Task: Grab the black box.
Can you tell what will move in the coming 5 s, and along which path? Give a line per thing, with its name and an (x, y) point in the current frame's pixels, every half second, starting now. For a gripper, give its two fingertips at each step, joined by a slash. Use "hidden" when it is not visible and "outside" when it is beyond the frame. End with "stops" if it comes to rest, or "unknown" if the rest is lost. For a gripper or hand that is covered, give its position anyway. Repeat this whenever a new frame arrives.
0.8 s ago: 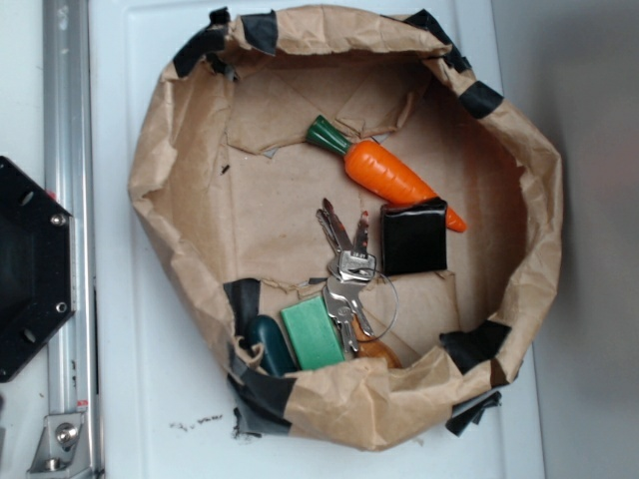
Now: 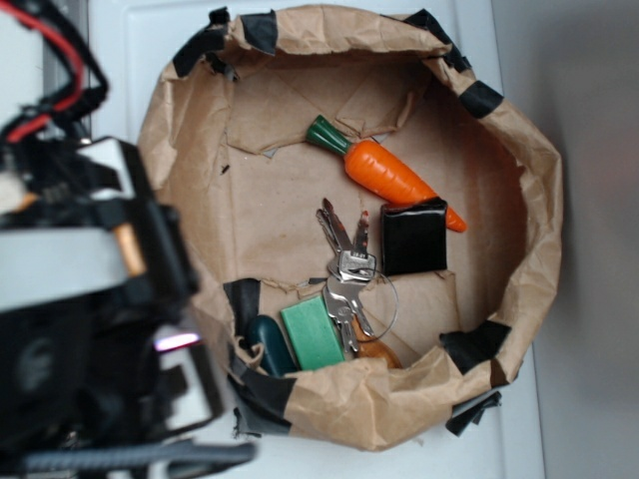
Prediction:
black box: (414, 237) (414, 237) (414, 237) (414, 237) (414, 237) hidden hidden hidden hidden (366, 268) (364, 262)
orange toy carrot: (384, 173) (384, 173) (384, 173) (384, 173) (384, 173) (384, 173) (384, 173) (376, 172) (363, 171) stops
bunch of silver keys: (351, 278) (351, 278) (351, 278) (351, 278) (351, 278) (351, 278) (351, 278) (350, 279) (339, 289) (329, 299) (327, 300)
green block: (313, 336) (313, 336) (313, 336) (313, 336) (313, 336) (313, 336) (313, 336) (312, 335) (302, 340) (294, 345) (294, 345)
dark green oblong object: (271, 348) (271, 348) (271, 348) (271, 348) (271, 348) (271, 348) (271, 348) (271, 348) (264, 351) (257, 353) (257, 353)
black robot gripper: (135, 175)/(200, 389) (218, 154)/(283, 285) (278, 156)/(336, 261) (307, 162)/(362, 259) (330, 170)/(377, 254) (361, 179)/(398, 249) (388, 187)/(420, 249) (414, 195)/(434, 254) (404, 202)/(414, 264) (379, 182)/(391, 245) (379, 145)/(394, 205)

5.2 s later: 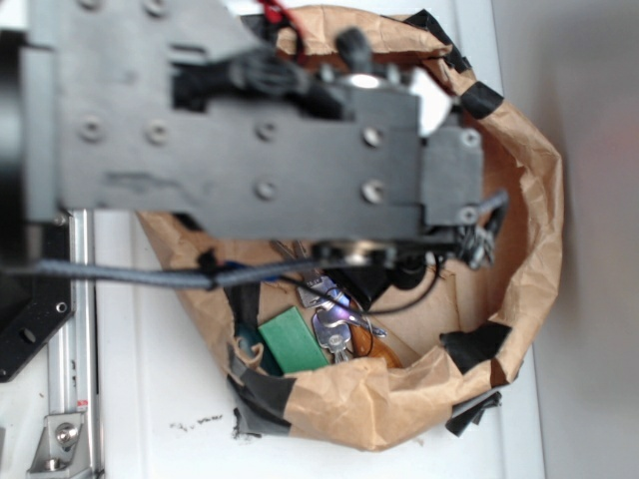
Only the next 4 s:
black box: (364, 262) (364, 262) (364, 262) (364, 262) (364, 262) (364, 262) (370, 266) (379, 271) (369, 251)
bunch of silver keys: (327, 300) (327, 300) (327, 300) (327, 300) (327, 300) (327, 300) (332, 303) (340, 308) (334, 304)
black robot gripper: (384, 175)/(394, 239) (392, 175)/(385, 234) (399, 175)/(377, 229) (403, 180)/(366, 228) (399, 208)/(351, 243) (393, 233)/(335, 251) (398, 248)/(339, 262) (405, 262)/(349, 279) (394, 249)/(339, 267)

